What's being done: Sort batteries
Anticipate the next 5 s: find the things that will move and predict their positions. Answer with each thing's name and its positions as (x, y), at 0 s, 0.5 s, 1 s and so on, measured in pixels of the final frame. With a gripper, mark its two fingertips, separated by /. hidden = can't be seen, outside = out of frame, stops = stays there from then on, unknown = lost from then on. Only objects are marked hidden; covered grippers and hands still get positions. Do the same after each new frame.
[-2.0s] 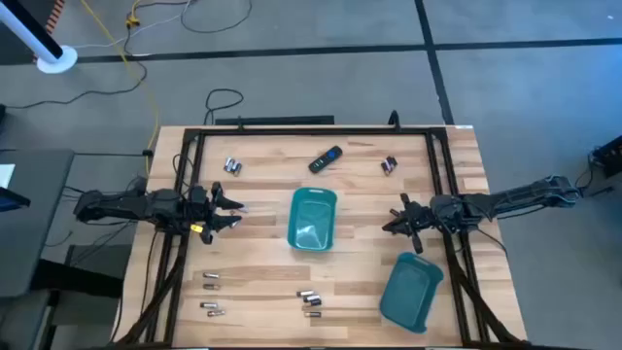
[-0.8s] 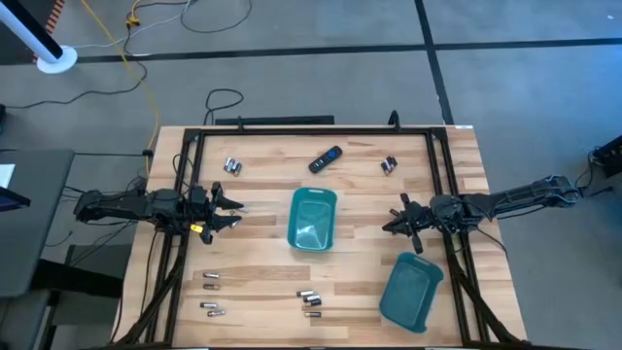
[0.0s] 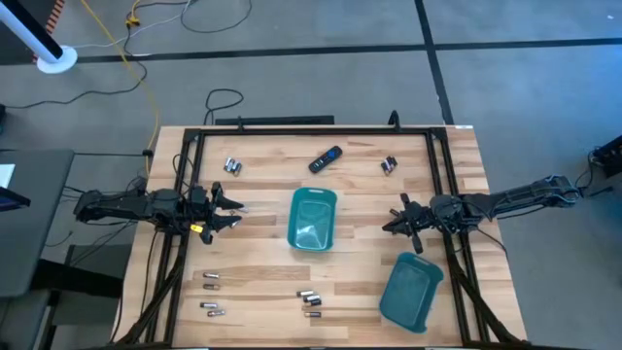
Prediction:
robot's right gripper: (383, 230)/(383, 229) (383, 230)/(383, 229) (383, 230)/(383, 229) (383, 230)/(383, 229) (383, 230)/(383, 229) (383, 230)/(383, 228) (383, 230)/(383, 229) (383, 230)/(383, 228) (383, 228)/(382, 226) (397, 204)/(397, 204) (430, 204)/(430, 204)

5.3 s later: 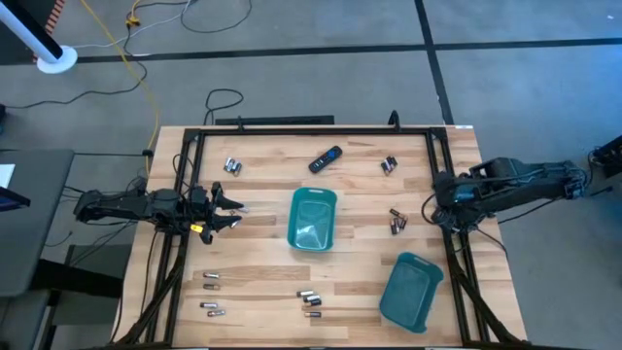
dark teal plastic bin: (411, 292) (411, 292) (411, 292) (411, 292) (411, 292) (413, 291) (400, 277) (377, 243) (359, 222) (350, 216) (347, 215)
green plastic bin: (312, 219) (312, 219) (312, 219) (312, 219) (312, 219) (312, 219) (312, 219) (312, 219) (310, 219) (299, 218) (293, 218)
robot's right gripper: (436, 210)/(437, 209) (431, 224)/(435, 217) (423, 244)/(426, 236) (423, 261)/(424, 252) (418, 263)/(420, 255) (416, 259)/(416, 258) (405, 252)/(405, 252) (377, 207)/(377, 207) (354, 198)/(354, 198) (333, 189)/(333, 189) (342, 191)/(342, 191)

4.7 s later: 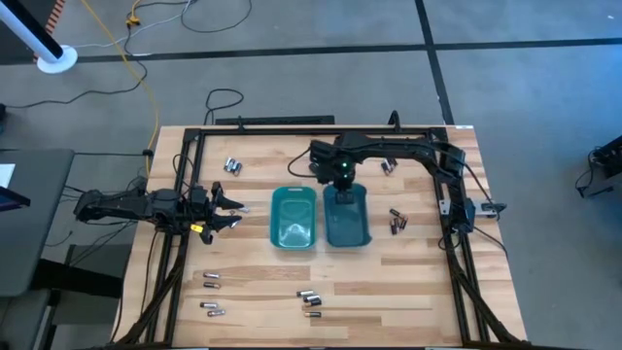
robot's left gripper: (244, 208)/(242, 218) (244, 208)/(242, 218) (244, 208)/(242, 218) (244, 208)/(242, 218) (244, 208)/(242, 218) (244, 208)/(242, 218) (244, 208)/(242, 218) (244, 208)/(242, 218) (241, 193)/(242, 200) (242, 162)/(247, 164) (230, 155)/(235, 155)
robot's right gripper: (340, 191)/(340, 191) (342, 192)/(342, 192) (340, 195)/(340, 193) (339, 195)/(339, 191) (339, 185)/(339, 181) (343, 176)/(345, 172) (354, 194)/(356, 191) (370, 216)/(373, 214) (378, 219)/(380, 217) (383, 204)/(384, 201) (383, 193)/(384, 190)

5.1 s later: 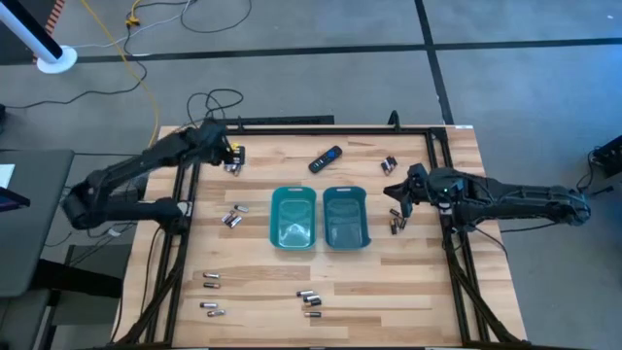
robot's left gripper: (228, 154)/(233, 155) (221, 157)/(226, 158) (223, 156)/(228, 157) (224, 157)/(229, 158) (224, 158)/(229, 159) (223, 160)/(227, 160) (223, 164)/(228, 164) stops

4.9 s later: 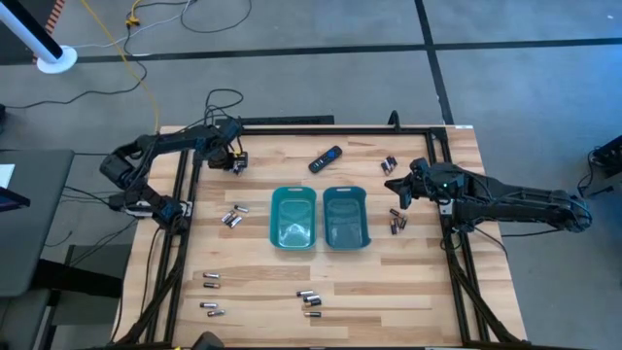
silver and black battery: (231, 164) (232, 166) (233, 168) (242, 170) (253, 172) (266, 186) (284, 206) (292, 220) stops
robot's left gripper: (225, 168)/(228, 168) (223, 166)/(226, 166) (228, 170)/(231, 170) (246, 178)/(249, 179) (260, 166)/(263, 167) (277, 177)/(279, 179) (294, 201)/(296, 203) (299, 215)/(301, 218) stops
robot's right gripper: (384, 184)/(386, 182) (385, 185)/(387, 184) (385, 186)/(387, 184) (385, 186)/(387, 184) (385, 186)/(387, 184) (385, 186)/(387, 184) (385, 187)/(387, 185) (384, 195)/(385, 192) (383, 202)/(384, 200) stops

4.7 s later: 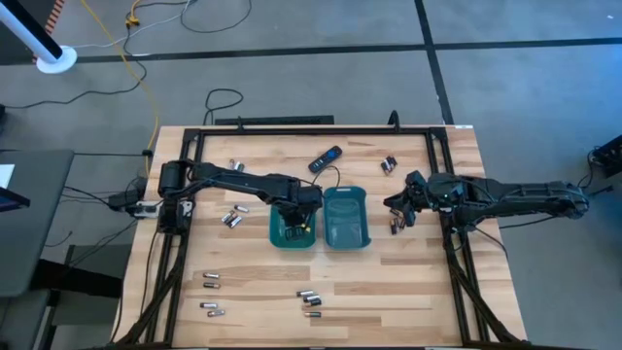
robot's left gripper: (297, 217)/(297, 220) (297, 218)/(298, 221) (297, 216)/(298, 223) (300, 212)/(301, 219) (291, 203)/(292, 209) (277, 175)/(279, 181) (238, 156)/(244, 159) (226, 156)/(232, 157) (228, 162)/(234, 163) (227, 170)/(231, 170) (228, 167)/(230, 167)

